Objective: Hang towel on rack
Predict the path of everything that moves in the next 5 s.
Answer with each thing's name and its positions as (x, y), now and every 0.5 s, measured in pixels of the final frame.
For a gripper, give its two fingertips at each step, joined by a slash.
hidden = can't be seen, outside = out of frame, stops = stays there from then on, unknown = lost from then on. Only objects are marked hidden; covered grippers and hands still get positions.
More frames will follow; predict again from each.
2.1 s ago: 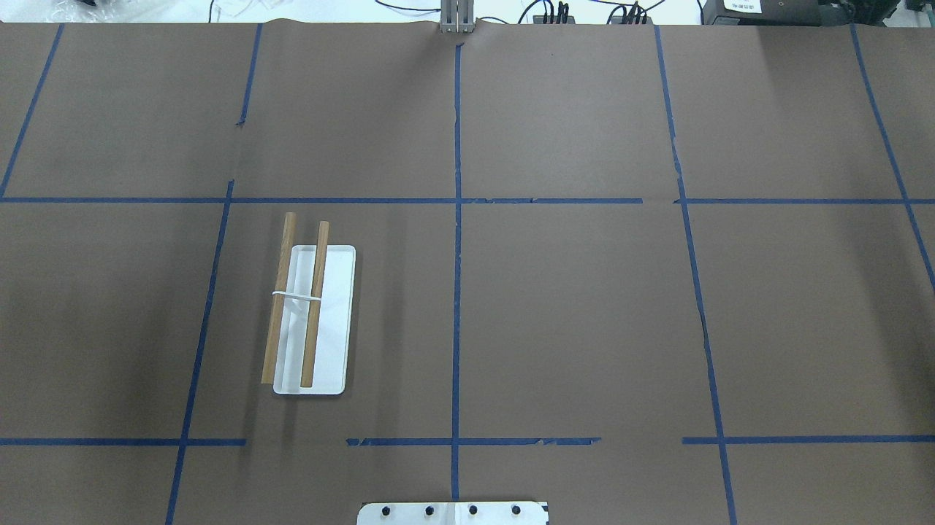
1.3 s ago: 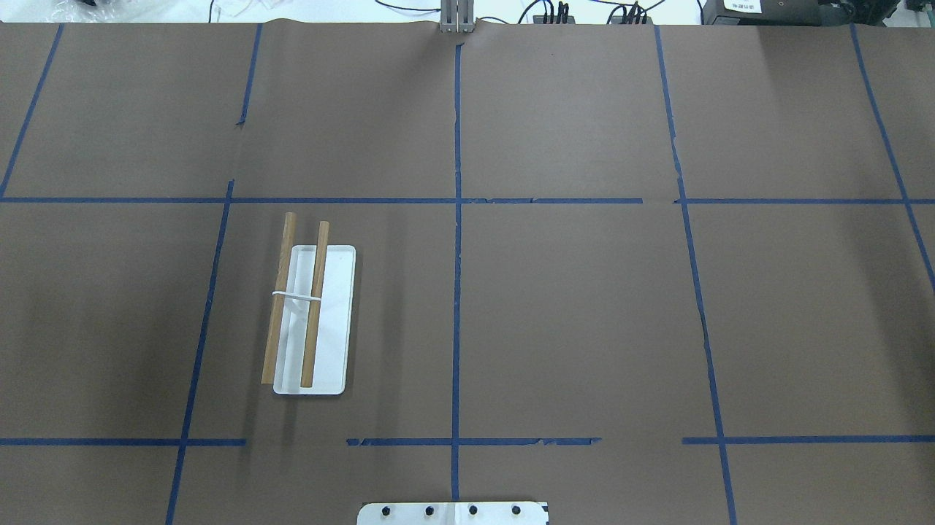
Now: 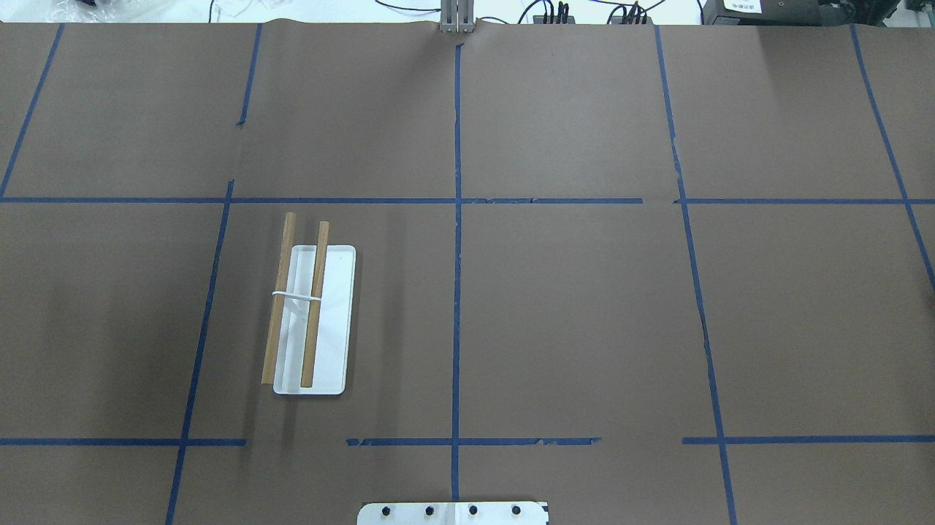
purple towel: hidden hidden hidden hidden hidden hidden (934, 174) (878, 114) (733, 93) (591, 102) (511, 125)
robot's left gripper: outside outside outside outside outside outside outside outside (40, 50)/(92, 37) (199, 87)/(245, 57) (303, 124)/(350, 86)
robot's right gripper: outside outside outside outside outside outside outside (912, 131)/(917, 130) (734, 103)/(739, 104) (562, 131)/(568, 132) (490, 150)/(497, 149)

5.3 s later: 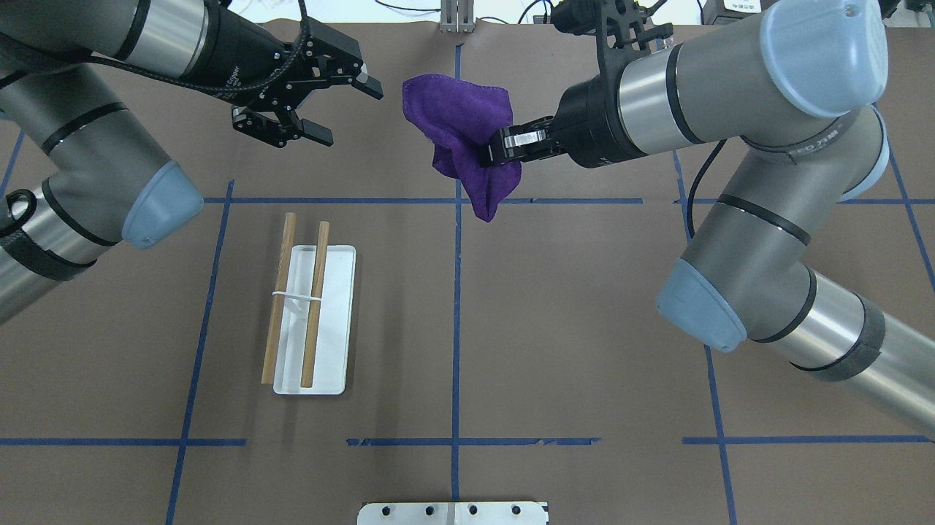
purple towel: (466, 137) (454, 149) (450, 157) (458, 167) (457, 171) (454, 174) stops
robot's left gripper: (332, 135)/(377, 93) (363, 141)/(408, 97) (366, 140)/(410, 96) (369, 135)/(414, 90) (376, 132)/(419, 88) (385, 131)/(421, 95) (393, 134)/(424, 104) (395, 138)/(426, 108) (400, 136)/(425, 112) (408, 130)/(419, 120) (412, 125)/(413, 125)
robot's right gripper: (477, 157)/(484, 156) (460, 166)/(466, 165) (457, 172)/(464, 171) (465, 183)/(471, 182) (464, 187)/(470, 185) (460, 189)/(466, 188) stops

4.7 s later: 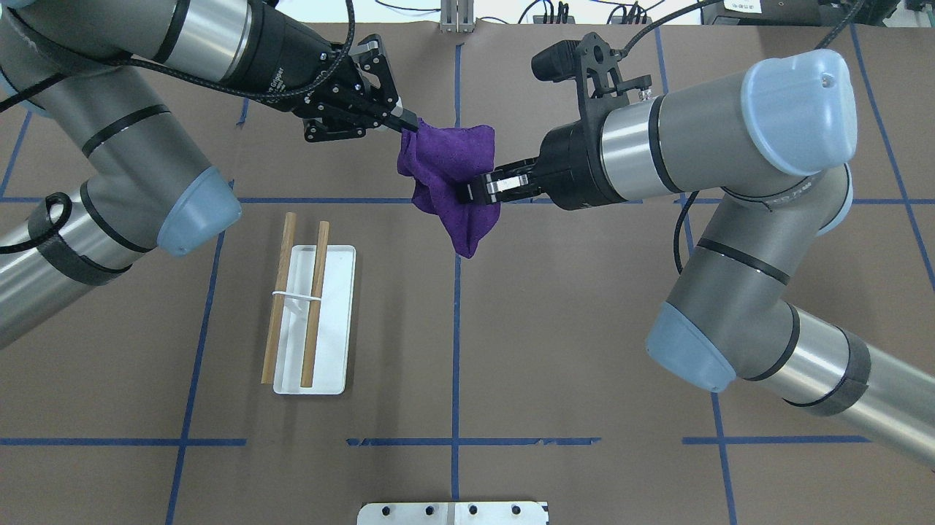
purple towel: (453, 179) (438, 179) (406, 179) (413, 188) (381, 165) (366, 183) (351, 201) (332, 231) (310, 269) (300, 293) (308, 297)
robot's left gripper: (411, 127)/(416, 123) (412, 124)/(413, 124) (408, 109)/(409, 108) (401, 85)/(402, 84) (356, 44)/(357, 43) (351, 35)/(351, 34) (340, 82)/(341, 81) (307, 171)/(309, 171) (216, 218)/(218, 218) (158, 225)/(159, 225) (140, 226)/(142, 226)
robot's right gripper: (455, 193)/(461, 192) (456, 195)/(462, 193) (467, 208)/(504, 199) (515, 215)/(572, 210) (614, 153)/(677, 155) (743, 133)/(810, 124) (878, 152)/outside outside outside stops

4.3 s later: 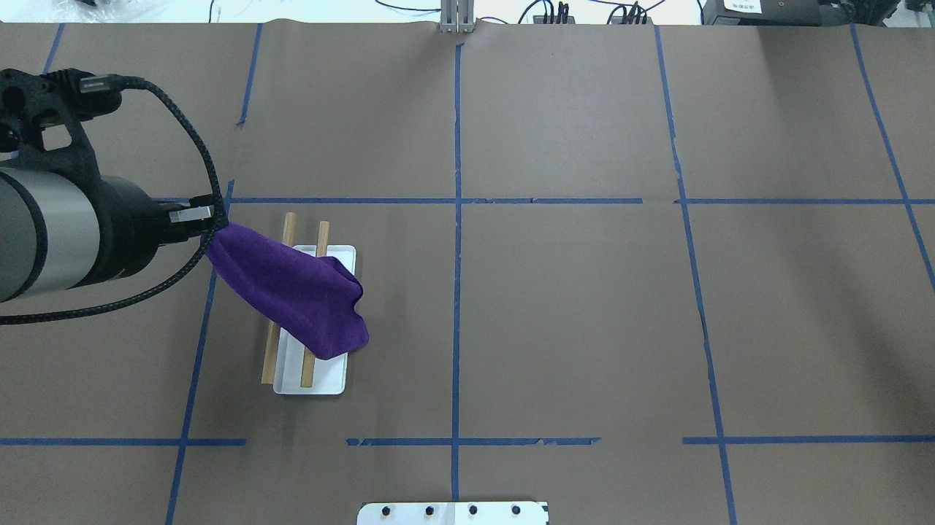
purple towel: (297, 292) (305, 295) (313, 299) stops
robot's left gripper: (179, 225)/(180, 225) (141, 226)/(143, 226) (135, 225)/(143, 225) (83, 208)/(148, 219) (18, 151)/(98, 175) outside outside outside stops

